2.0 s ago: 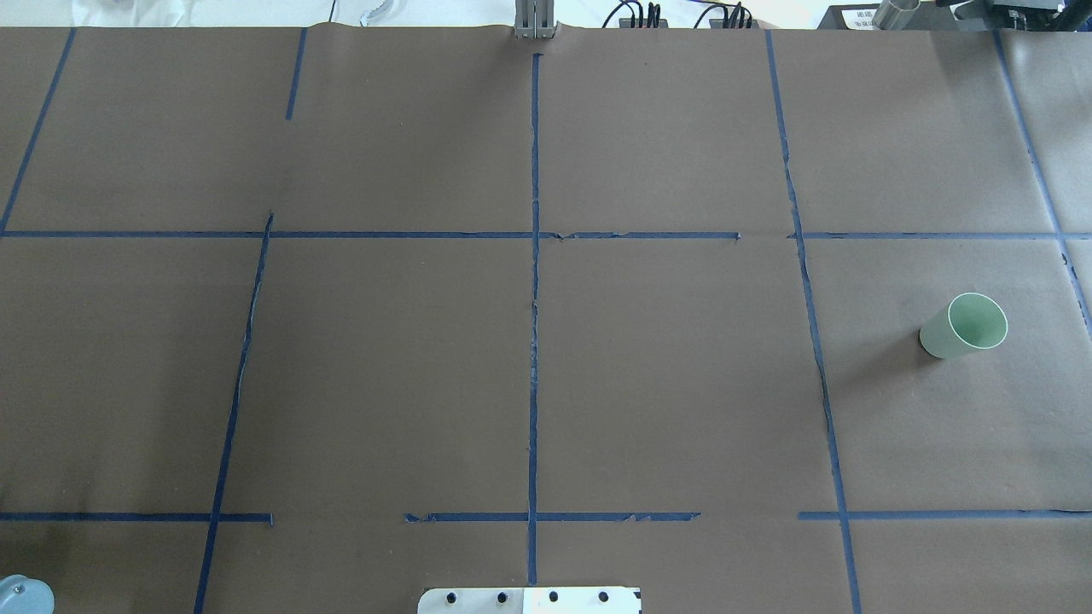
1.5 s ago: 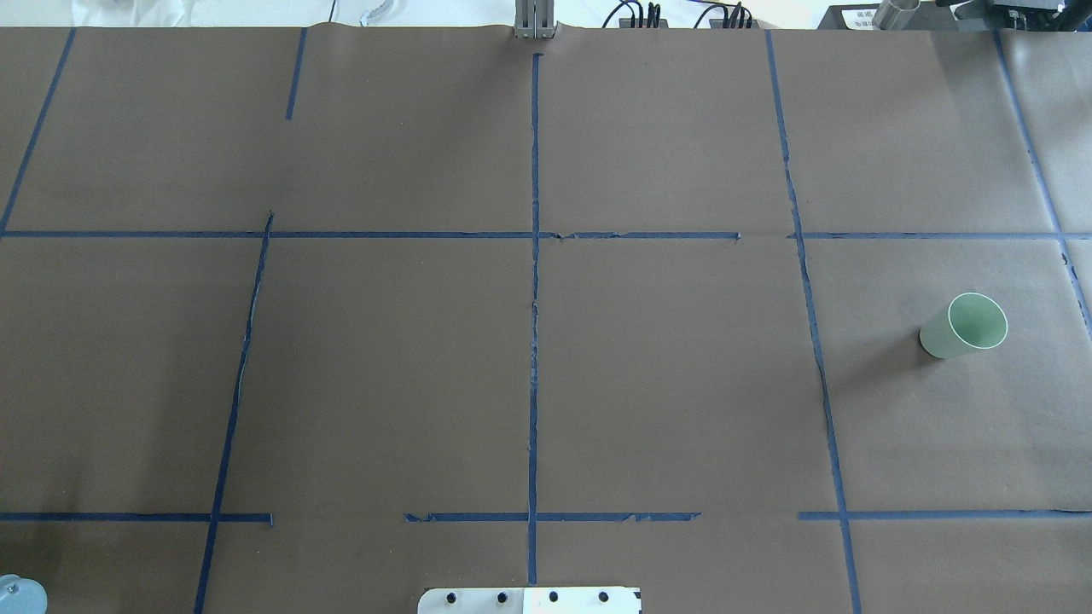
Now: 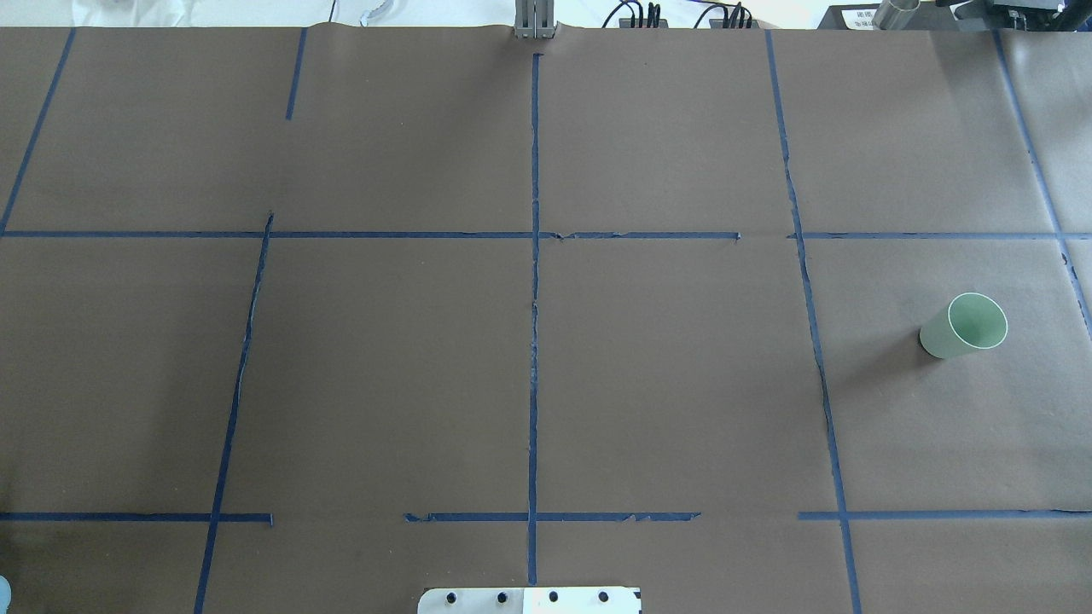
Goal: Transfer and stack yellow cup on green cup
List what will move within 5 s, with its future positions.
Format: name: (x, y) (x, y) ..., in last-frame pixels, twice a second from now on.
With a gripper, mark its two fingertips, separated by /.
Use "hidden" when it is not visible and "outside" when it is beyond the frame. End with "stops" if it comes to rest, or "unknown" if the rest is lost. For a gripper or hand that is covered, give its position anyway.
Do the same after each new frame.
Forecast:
yellow cup: hidden hidden hidden hidden hidden hidden hidden hidden (360, 38) (430, 60) (472, 85)
robot's left gripper: outside outside outside outside outside outside outside outside (328, 31)/(382, 32) (421, 72)/(474, 72) (469, 98)/(522, 98)
robot's right gripper: outside outside outside outside outside outside outside outside outside (974, 162)/(1035, 154) (812, 123)/(880, 127)

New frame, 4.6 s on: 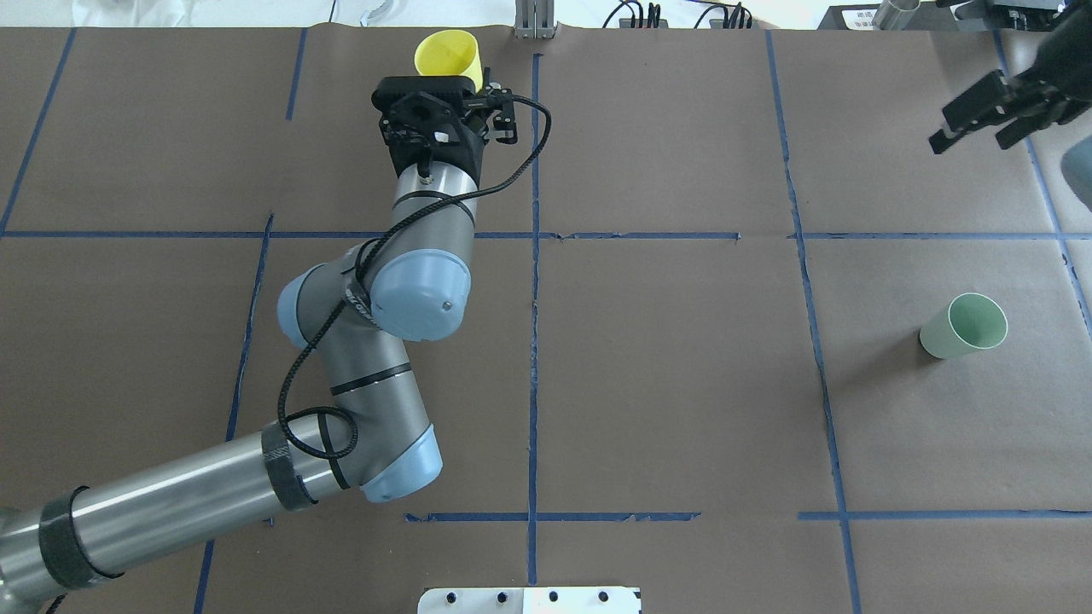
yellow cup: (449, 66) (479, 90) (509, 114) (539, 138) (539, 141) (537, 142) (535, 142) stops
robot's left gripper: (434, 76)/(487, 75) (476, 102)/(529, 103) (507, 120)/(558, 123) (515, 139)/(566, 142) (515, 139)/(566, 142) (511, 141)/(562, 144) stops
robot's right gripper: (937, 149)/(1000, 145) (780, 116)/(850, 121) (649, 63)/(724, 74) (540, 51)/(621, 63) (522, 68)/(603, 79) (530, 73)/(609, 83) (533, 91)/(606, 99) (535, 141)/(601, 144) (543, 147)/(598, 148) (551, 147)/(588, 148) (549, 148)/(583, 149)

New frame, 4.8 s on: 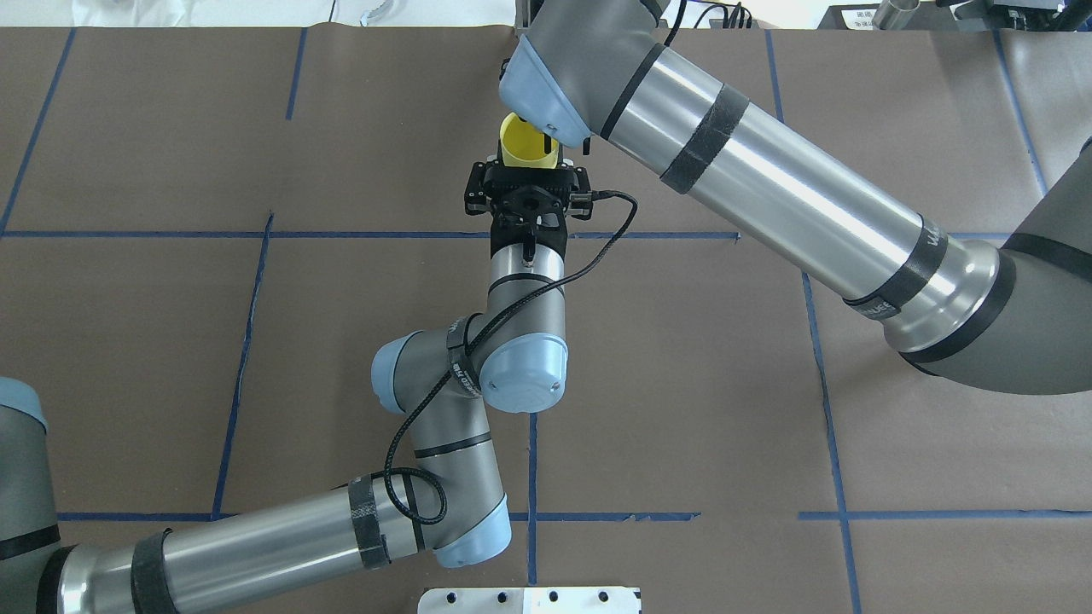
yellow cup: (529, 147) (531, 147) (529, 147) (526, 138) (522, 129) (513, 47) (561, 47) (637, 71) (746, 114) (876, 198) (961, 260)
robot's left gripper: (505, 144)/(556, 147) (506, 144)/(557, 147) (506, 145)/(557, 148) (500, 146)/(562, 150) (494, 148)/(564, 153) (489, 153)/(559, 158) (477, 142)/(547, 148) (404, 89)/(477, 102) (362, 96)/(431, 106) (350, 113)/(417, 120) (350, 115)/(417, 122)
robot's right gripper: (551, 148)/(585, 149) (545, 148)/(579, 149) (551, 149)/(568, 149) (560, 148)/(562, 148) (556, 130)/(558, 130) (546, 36)/(548, 36) (581, 29)/(583, 29) (670, 68)/(672, 68) (780, 118)/(782, 119) (907, 196)/(909, 196) (993, 262)/(995, 262)

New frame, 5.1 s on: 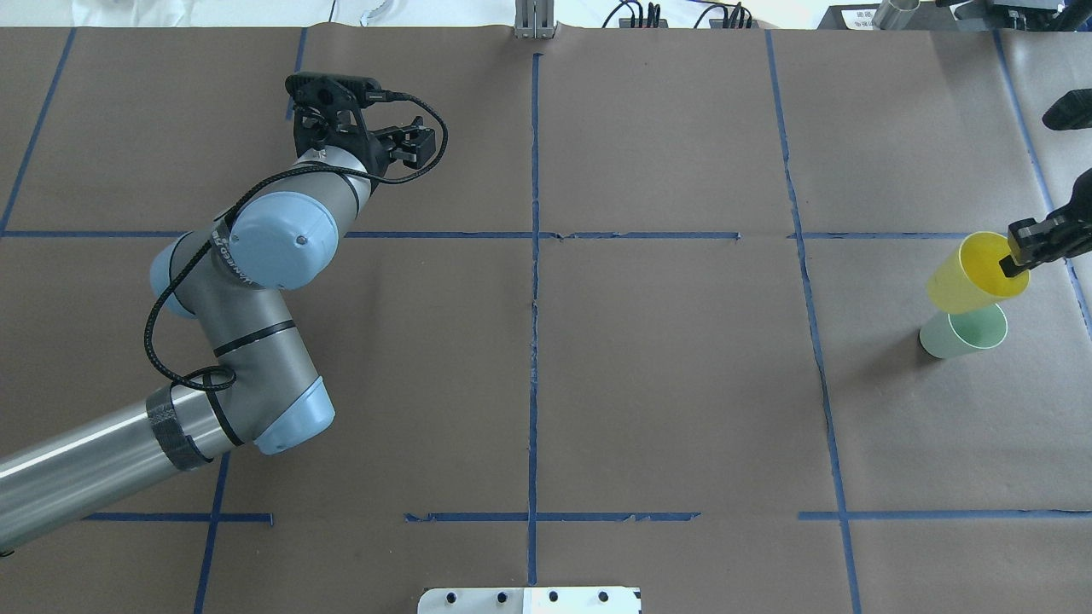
yellow cup: (978, 273) (1003, 288) (988, 306) (976, 319) stops
robot's left gripper: (351, 115)/(418, 122) (353, 118)/(419, 126) (355, 121)/(422, 128) (357, 122)/(423, 130) (353, 142)/(417, 152) (302, 156)/(364, 173) (168, 150)/(227, 173) (0, 155)/(64, 163) outside outside outside
robot's right gripper: (1005, 269)/(1006, 269) (1032, 285)/(1034, 284) (1036, 288)/(1038, 288) (1022, 289)/(1063, 280) (1027, 287)/outside outside outside outside stops

